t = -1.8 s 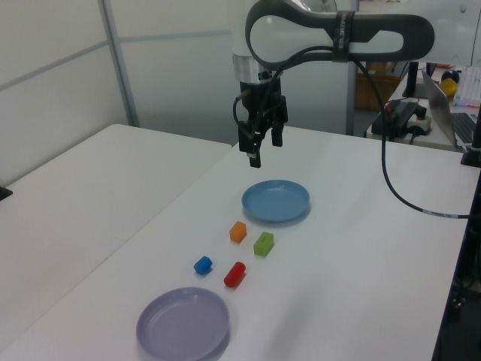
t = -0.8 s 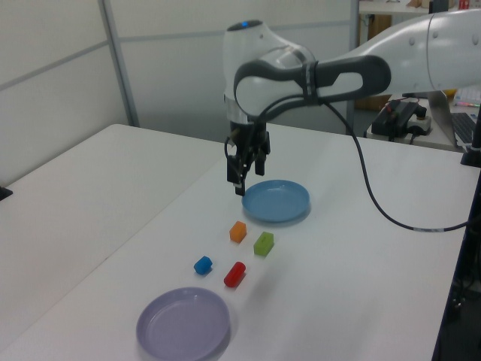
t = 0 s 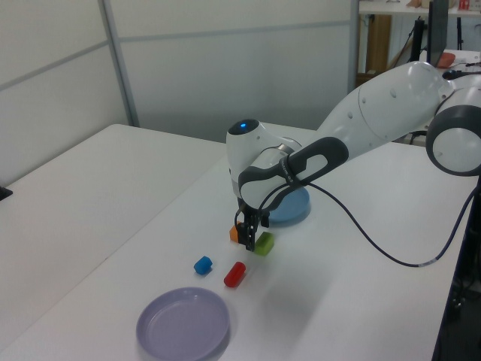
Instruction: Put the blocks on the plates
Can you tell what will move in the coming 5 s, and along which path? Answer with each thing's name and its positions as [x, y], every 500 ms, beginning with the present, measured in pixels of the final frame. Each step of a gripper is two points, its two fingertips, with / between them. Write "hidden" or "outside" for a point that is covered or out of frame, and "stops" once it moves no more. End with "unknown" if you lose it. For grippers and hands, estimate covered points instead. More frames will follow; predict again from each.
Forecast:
green block: [264, 244] [264, 244] [265, 243] [265, 225] [272, 202] [278, 195] [274, 203] [273, 207] stops
gripper: [265, 227]/[251, 249] [267, 226]/[253, 248] [273, 234]/[263, 253] [269, 225]/[260, 240] [276, 193]/[267, 208] [287, 189]/[277, 202] [282, 196]/[272, 210] [281, 191]/[268, 210] [252, 198]/[234, 215] [245, 217]/[226, 235] [243, 225]/[227, 240]

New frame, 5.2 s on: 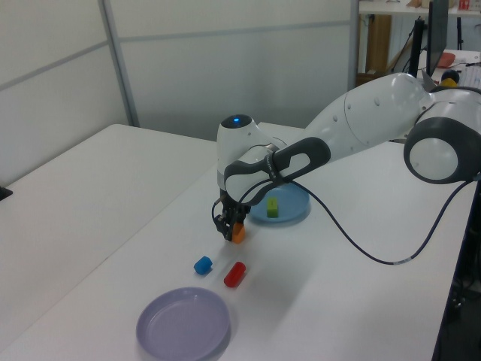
orange block: [237, 232] [253, 193] [267, 190] [264, 196] [255, 200] [255, 200] [255, 200] hidden hidden [255, 200] [255, 200]
blue block: [203, 265] [203, 265] [203, 265] [203, 265] [203, 265] [203, 265] [203, 265] [203, 265] [204, 263] [205, 255] [196, 278]
gripper: [240, 228]/[229, 239] [257, 188]/[246, 197] [270, 185]/[260, 193] [268, 188]/[256, 197] [254, 184]/[236, 199] [223, 213]/[200, 227] [214, 242]/[188, 257] [216, 252]/[195, 268] [209, 264]/[198, 272] [212, 250]/[201, 258] [200, 276]/[190, 287]

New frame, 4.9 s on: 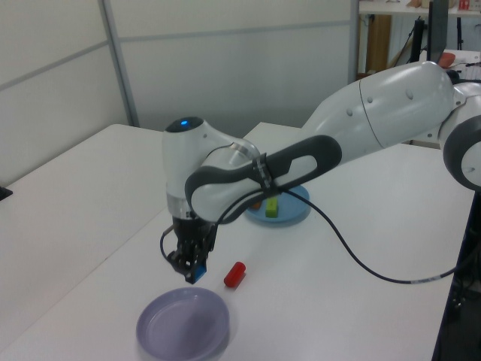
blue block: [196, 273] [198, 308] [204, 325] [207, 325] stops
red cylinder block: [234, 275] [234, 275] [234, 275] [234, 275] [235, 274] [234, 266] [217, 256] [193, 294] [195, 307] stops
gripper: [201, 271]/[191, 281] [202, 298]/[191, 313] [208, 284]/[186, 313] [236, 253]/[216, 279] [244, 258]/[229, 284] [244, 262]/[234, 281] [225, 245]/[213, 264] [200, 287]/[185, 309] [204, 294]/[188, 321] [205, 247]/[183, 275] [253, 166]/[227, 186]

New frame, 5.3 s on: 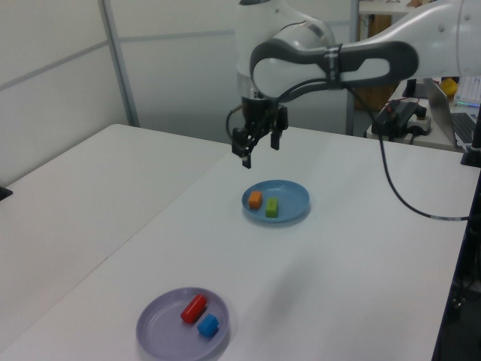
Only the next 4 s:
gripper: [274, 149]/[248, 166] [293, 144]/[268, 159] [294, 145]/[272, 158] [303, 145]/[282, 161] stops

